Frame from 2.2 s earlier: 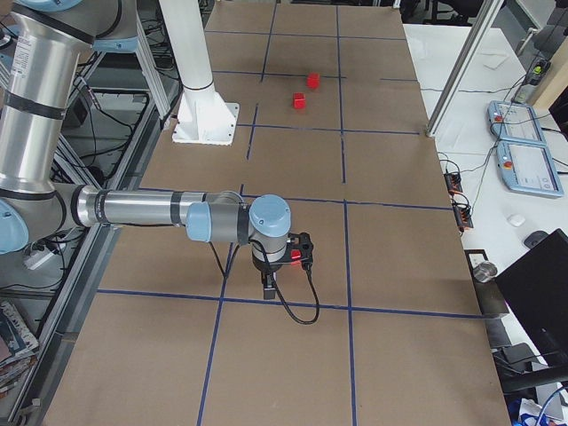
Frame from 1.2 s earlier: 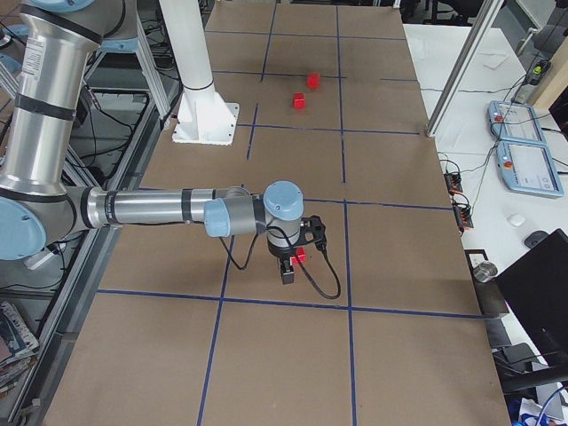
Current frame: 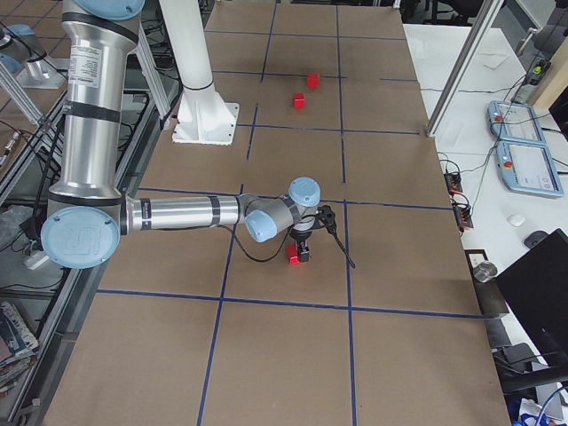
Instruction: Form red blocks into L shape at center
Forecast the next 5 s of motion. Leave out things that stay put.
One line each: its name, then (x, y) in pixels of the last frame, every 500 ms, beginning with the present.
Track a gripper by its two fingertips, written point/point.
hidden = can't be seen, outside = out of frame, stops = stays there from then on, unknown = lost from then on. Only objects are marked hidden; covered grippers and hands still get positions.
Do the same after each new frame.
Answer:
red block: (296, 256) (296, 256) (298, 251) (301, 239) (311, 183) (313, 146) (310, 121) (304, 121) (300, 122) stops
robot's right gripper: (294, 236)/(300, 259) (289, 247)/(294, 269) (288, 251)/(293, 268) (292, 239)/(296, 251) (306, 185)/(309, 197) (307, 139)/(308, 148) (304, 121)/(304, 129) (300, 121)/(299, 129) (295, 123)/(294, 131) (294, 125)/(294, 133) (295, 119)/(294, 132)

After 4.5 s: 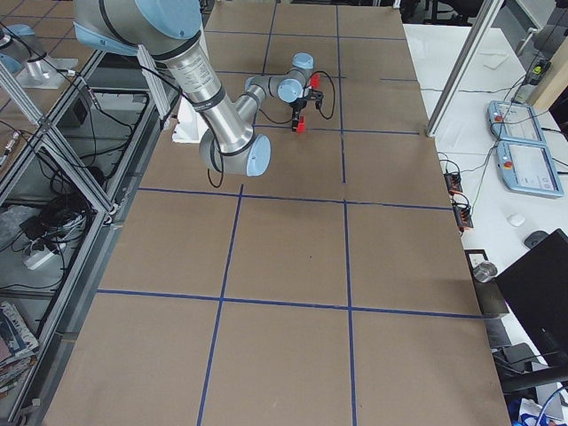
robot's left gripper: (311, 1)/(308, 7) (311, 1)/(308, 7) (311, 0)/(309, 7) outside/(309, 6) outside/(317, 6) outside/(325, 5) (329, 15)/(324, 21) (321, 42)/(318, 49) (304, 74)/(307, 82) (294, 91)/(298, 100) (294, 96)/(298, 106)
robot's right gripper: (294, 125)/(294, 133) (295, 119)/(294, 132) (314, 105)/(313, 119) (340, 120)/(341, 137) (351, 165)/(359, 187) (332, 228)/(344, 254) (286, 272)/(294, 303) (282, 269)/(286, 301) stops

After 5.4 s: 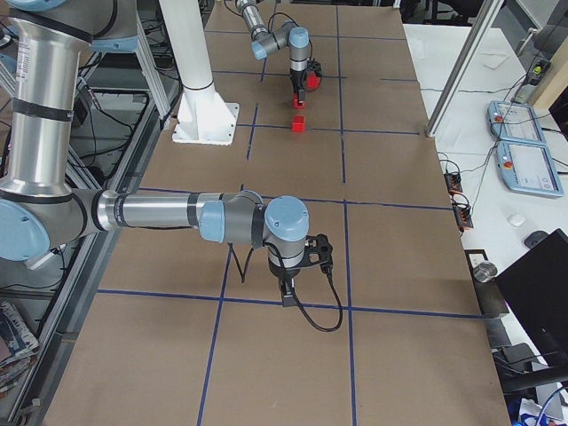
red block: (299, 101) (302, 100) (304, 98) (313, 105) (321, 115) (320, 121) (317, 122) (314, 123) (312, 124) stops
robot's left gripper: (294, 99)/(298, 109) (296, 103)/(298, 110) (301, 101)/(303, 107) (312, 107)/(314, 114) (320, 117)/(321, 124) (318, 121)/(319, 128) (315, 123)/(316, 130) (312, 124)/(313, 132) (311, 125)/(311, 133) stops

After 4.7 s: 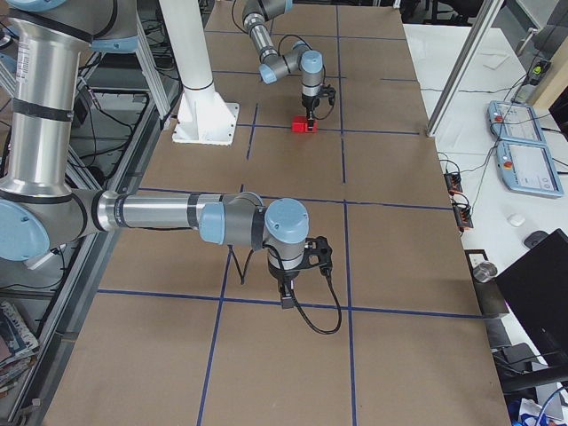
robot's left gripper: (308, 127)/(309, 134) (308, 127)/(308, 134) (308, 127)/(308, 134) (308, 127)/(308, 134) (308, 127)/(308, 134) (308, 126)/(308, 134) (311, 114)/(312, 126) (321, 85)/(319, 95) (324, 68)/(321, 78) (322, 70)/(318, 79) (318, 74)/(315, 84)

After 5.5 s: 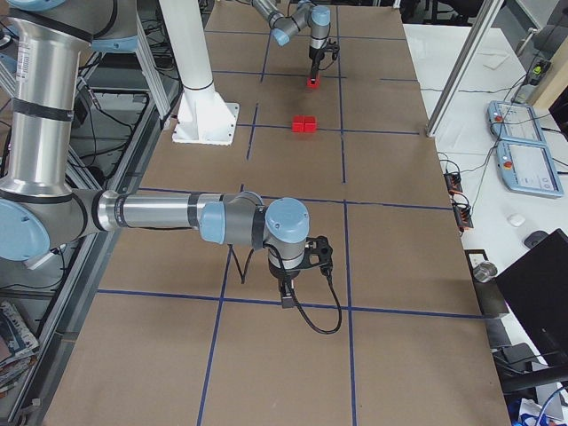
red block: (312, 81) (312, 81) (312, 81) (313, 81) (314, 81) (315, 82) (313, 92) (310, 102) (308, 112) stops
robot's left gripper: (314, 78)/(311, 88) (313, 81)/(311, 91) (312, 83)/(310, 92) (312, 85)/(311, 91) (315, 85)/(315, 91) (312, 86)/(319, 91) (302, 101)/(313, 103) (302, 115)/(313, 115) (301, 120)/(312, 120) stops

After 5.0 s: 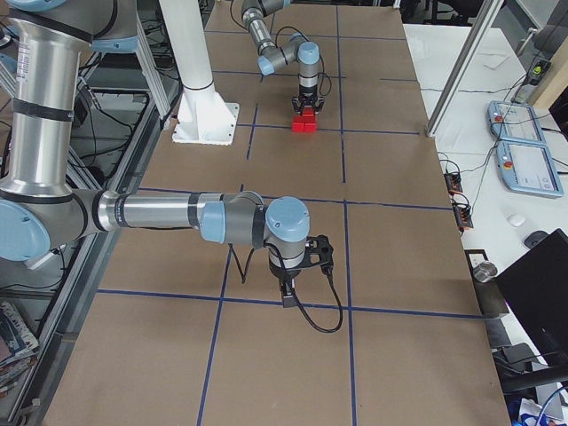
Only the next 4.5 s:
robot's left gripper: (301, 121)/(312, 121) (301, 122)/(312, 122) (301, 122)/(312, 122) (302, 123)/(313, 123) (301, 122)/(315, 122) (298, 113)/(317, 115) (293, 91)/(310, 97) (301, 69)/(309, 79) (319, 43)/(321, 53) (323, 15)/(321, 23)

